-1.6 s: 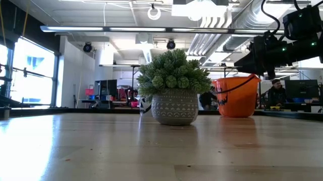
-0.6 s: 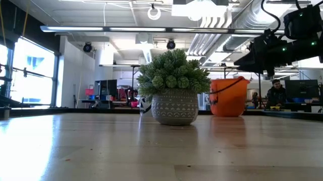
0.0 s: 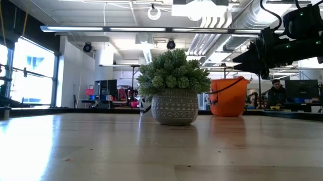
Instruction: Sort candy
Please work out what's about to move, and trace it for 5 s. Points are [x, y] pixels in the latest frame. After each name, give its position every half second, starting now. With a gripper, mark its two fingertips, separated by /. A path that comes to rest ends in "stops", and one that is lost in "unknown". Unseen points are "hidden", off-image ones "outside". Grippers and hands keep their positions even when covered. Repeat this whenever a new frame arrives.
robot's left gripper: outside outside outside outside outside outside outside outside outside outside [101, 20]/[102, 15]
robot's right gripper: [232, 60]/[233, 67] [234, 62]/[234, 70] [240, 43]/[237, 54] [270, 5]/[255, 20] [284, 4]/[265, 21] [284, 4]/[265, 23] [290, 3]/[272, 21] [273, 33]/[261, 46] [261, 33]/[253, 45] [259, 39]/[252, 50] [259, 39]/[252, 50]

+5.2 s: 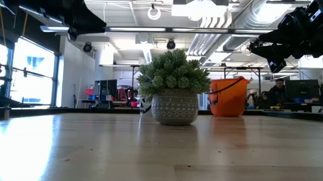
robot's left gripper: [105, 29]/[105, 25] [95, 47]/[96, 41] [87, 40]/[86, 31] [83, 61]/[85, 53] [78, 67]/[81, 60] [80, 54]/[82, 47] [89, 42]/[88, 34] [88, 54]/[88, 46] stops

